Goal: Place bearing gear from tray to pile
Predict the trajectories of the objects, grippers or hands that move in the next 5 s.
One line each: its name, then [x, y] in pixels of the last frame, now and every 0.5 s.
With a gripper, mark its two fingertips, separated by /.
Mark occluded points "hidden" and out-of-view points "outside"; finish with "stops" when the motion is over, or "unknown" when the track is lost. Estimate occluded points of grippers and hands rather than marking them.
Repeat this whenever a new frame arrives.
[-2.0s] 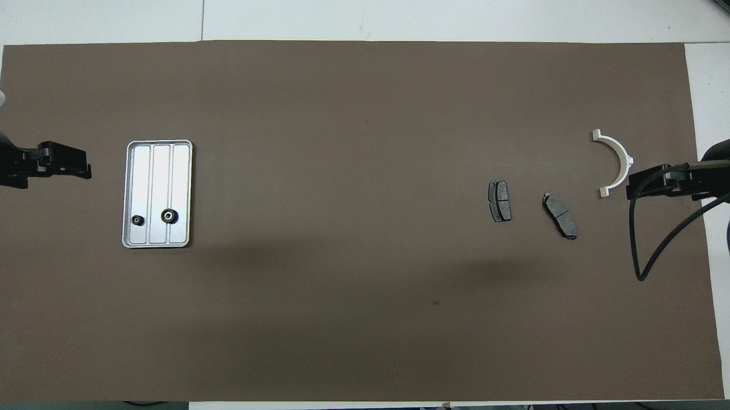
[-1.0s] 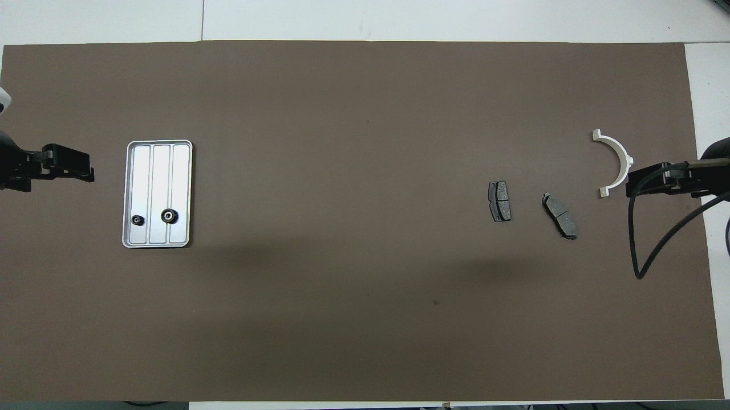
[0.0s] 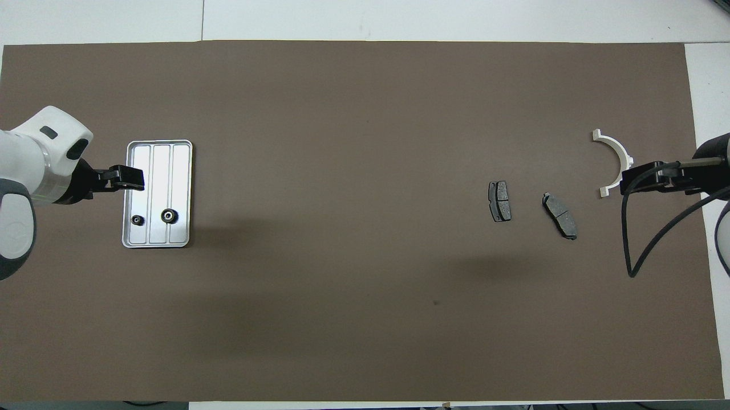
robot's left gripper: [141, 185]/[93, 194] [160, 202]/[124, 211] [171, 209]/[137, 218] [184, 209]/[152, 218] [181, 210]/[153, 217] [182, 209]/[154, 216] [180, 210]/[156, 216] [175, 210]/[160, 214] [189, 179]/[174, 185] [292, 184]/[278, 192] [370, 187]/[357, 196]

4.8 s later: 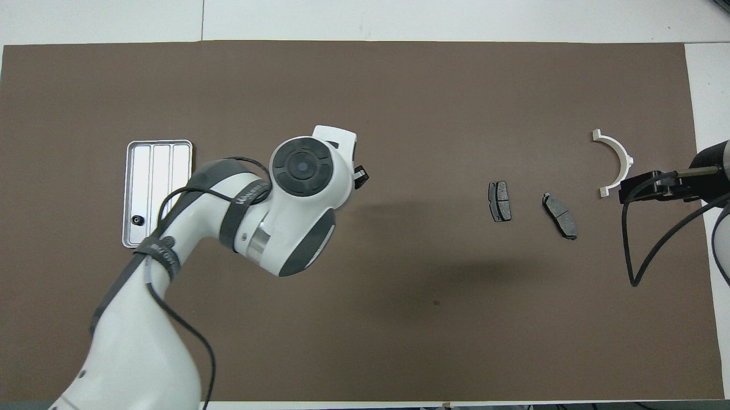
robot's left gripper: [348, 190]/[334, 198] [368, 193]/[356, 201] [368, 195]/[356, 203] [365, 191]/[347, 205] [325, 163]/[290, 189] [240, 179]/[197, 196] [179, 187]/[138, 196] [149, 199]/[113, 206] [151, 207]/[117, 214] [150, 212]/[117, 219] [150, 213]/[120, 219]
robot's right gripper: [685, 194]/[625, 196] [685, 193]/[625, 195] [680, 195]/[621, 197] [680, 192]/[621, 194] [674, 188]/[616, 190] [592, 132]/[540, 137] [449, 139]/[398, 140] [397, 165]/[347, 167] [391, 178]/[346, 179] [390, 193]/[347, 195] [378, 200]/[337, 203]

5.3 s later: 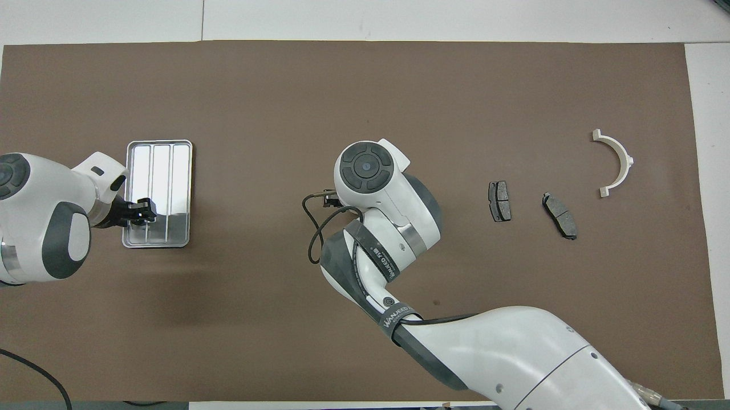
smaller black bearing gear: [137, 220] [137, 220] [137, 220] [137, 219] [146, 206] [224, 183] hidden hidden hidden hidden [354, 205]
robot's left gripper: [149, 215]/[123, 220] [150, 215]/[124, 220] [150, 217]/[125, 222] [144, 219]/[133, 221] [147, 200]/[137, 202] [220, 180]/[210, 184] [319, 184]/[310, 190] [357, 193]/[348, 198] [359, 203]/[351, 208] [364, 198]/[344, 212] [329, 159]/[297, 187]
robot's right gripper: [381, 200]/[340, 202] [380, 199]/[340, 201] [379, 201]/[343, 203] [370, 203]/[356, 203] [384, 187]/[369, 188] [451, 146]/[435, 148] [522, 127]/[506, 132] [588, 131]/[574, 138] [582, 150]/[568, 156] [574, 157]/[561, 162] [568, 157]/[555, 162]

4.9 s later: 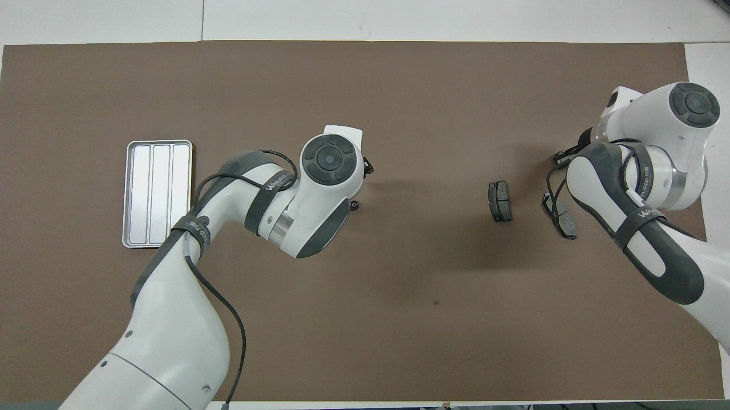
robot's left gripper: [342, 166]/[309, 192] [233, 142]/[191, 172] [136, 163]/[80, 184] [87, 184]/[25, 199] [96, 184]/[36, 197] stops
robot's right gripper: [568, 157]/[555, 162] [572, 155]/[552, 163] [552, 143]/[511, 153] [426, 188]/[380, 191] [383, 204]/[339, 207] [379, 200]/[338, 203] [375, 199]/[336, 203] [373, 201]/[337, 204] [366, 202]/[351, 204] [427, 151]/[416, 153] [523, 131]/[513, 135]

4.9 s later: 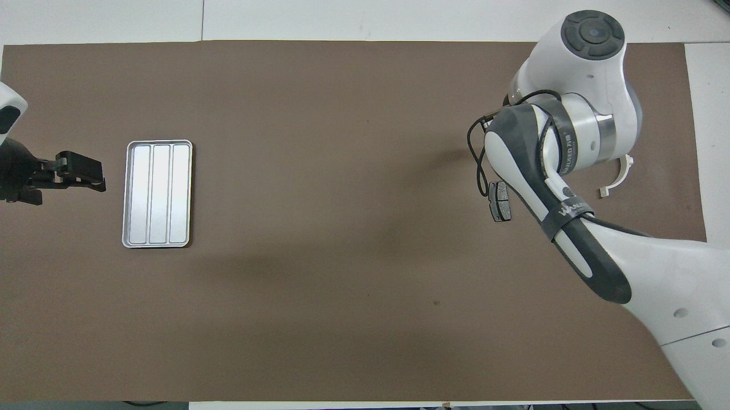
robot's right gripper: [506, 128]/[496, 132] [523, 147]/[514, 151] [523, 149]/[513, 154] [549, 136]/[511, 150] [615, 145]/[564, 160] [707, 194]/[640, 199] [695, 214]/[632, 211] [685, 211]/[623, 212] stops

